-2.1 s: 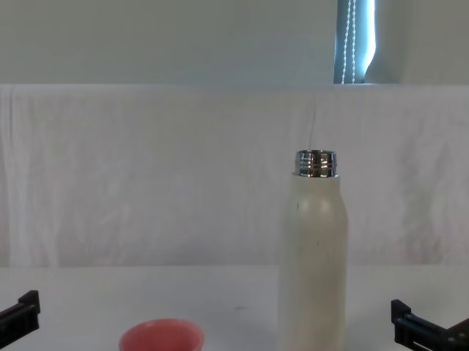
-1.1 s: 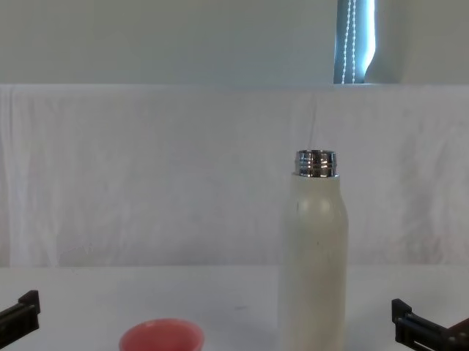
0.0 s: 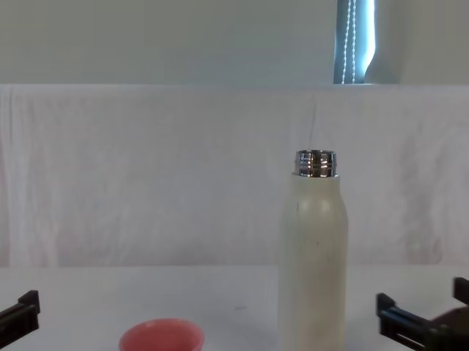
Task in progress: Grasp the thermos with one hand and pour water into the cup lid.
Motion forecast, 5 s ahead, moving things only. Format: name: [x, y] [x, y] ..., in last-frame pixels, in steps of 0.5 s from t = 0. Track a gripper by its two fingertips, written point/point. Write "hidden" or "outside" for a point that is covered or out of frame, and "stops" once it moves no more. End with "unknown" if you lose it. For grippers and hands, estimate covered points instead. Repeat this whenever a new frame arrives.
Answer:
cream thermos with steel neck: [313, 257] [313, 257] [312, 257] [311, 257] [311, 257] [311, 257] [311, 252] [311, 247] [311, 243] [311, 238] [311, 238]
robot's right gripper: [376, 294]/[450, 282] [319, 281]/[384, 273] [303, 273]/[366, 267] [289, 268]/[351, 261] [277, 269]/[339, 262] [273, 275]/[333, 269] [272, 268]/[330, 263] [271, 251]/[330, 244] stops

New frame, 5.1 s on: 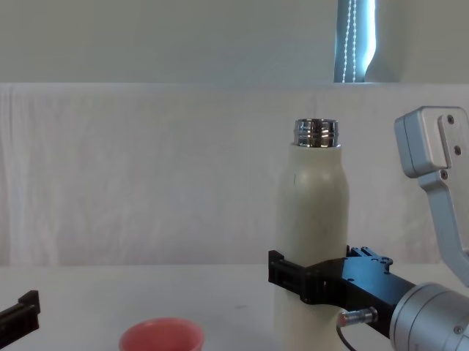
cream thermos with steel neck: [311, 238] [311, 238] [311, 238] [311, 238] [309, 237] [303, 233] [298, 250] [295, 259] [299, 265] [300, 261] [300, 258]
robot's right gripper: [272, 251]/[331, 245] [272, 252]/[331, 245] [272, 252]/[331, 245] [272, 252]/[331, 246] [270, 252]/[329, 243] [275, 258]/[329, 222] [287, 280]/[326, 220] [293, 291]/[315, 223] [304, 291]/[314, 222] [306, 284]/[310, 216] [307, 280]/[309, 213]

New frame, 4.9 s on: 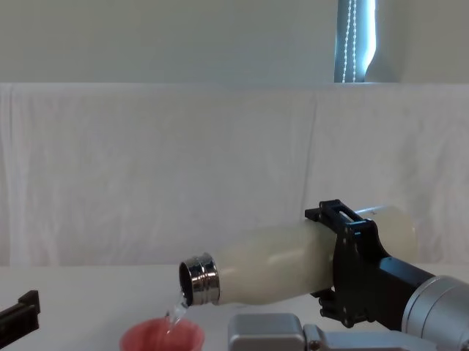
cream thermos with steel neck: [300, 259] [301, 257] [301, 257] [298, 264] [289, 263] [286, 256] [287, 237] [302, 221] [304, 228] [303, 235] [304, 236]
robot's right gripper: [307, 281]/[309, 213] [308, 278]/[311, 211] [308, 278]/[312, 211] [302, 288]/[311, 219] [286, 295]/[308, 226] [278, 286]/[313, 221] [267, 269]/[315, 215] [270, 244]/[327, 212] [263, 251]/[320, 235] [265, 257]/[321, 244] [265, 257]/[321, 244]

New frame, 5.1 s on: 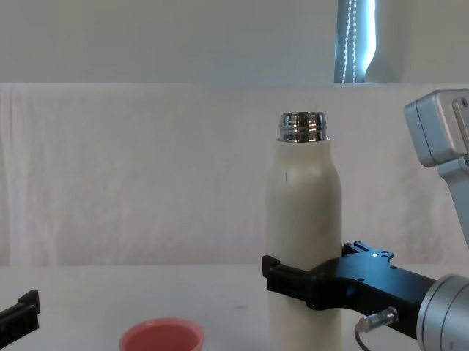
cream thermos with steel neck: [304, 236] [304, 236] [296, 240] [283, 242] [281, 245] [281, 249] [282, 252] stops
robot's right gripper: [264, 257]/[321, 244] [264, 257]/[321, 243] [258, 261]/[315, 247] [245, 258]/[298, 246] [245, 258]/[296, 249] [245, 265]/[295, 256] [245, 268]/[298, 258] [260, 269]/[316, 259] [273, 268]/[333, 257] [292, 282]/[356, 268] [312, 285]/[380, 270]

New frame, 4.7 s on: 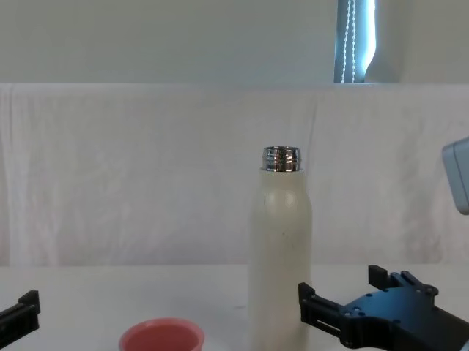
robot's right gripper: [301, 284]/[368, 270] [320, 285]/[388, 270] [341, 285]/[410, 270] [340, 291]/[409, 276] [342, 311]/[410, 291] [343, 327]/[409, 311] [346, 332]/[413, 318] [345, 326]/[411, 312] [342, 323]/[408, 308] stops

